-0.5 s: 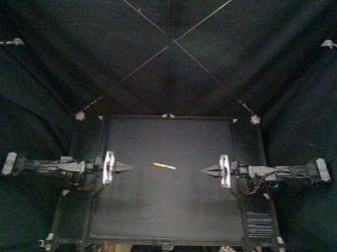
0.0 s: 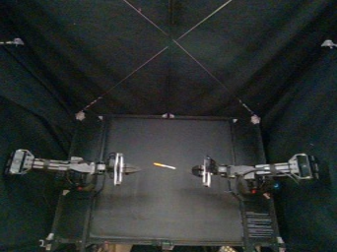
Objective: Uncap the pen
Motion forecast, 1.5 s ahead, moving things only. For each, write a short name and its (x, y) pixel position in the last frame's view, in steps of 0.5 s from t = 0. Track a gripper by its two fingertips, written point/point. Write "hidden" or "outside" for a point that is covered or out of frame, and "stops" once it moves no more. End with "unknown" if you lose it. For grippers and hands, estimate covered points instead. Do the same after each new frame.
left gripper: (142, 168)/(142, 170) (142, 166)/(142, 170) (145, 165)/(145, 172) (152, 162)/(152, 172)
right gripper: (192, 172)/(192, 169) (173, 171)/(175, 166) (172, 169)/(173, 165) (172, 167)/(172, 165)

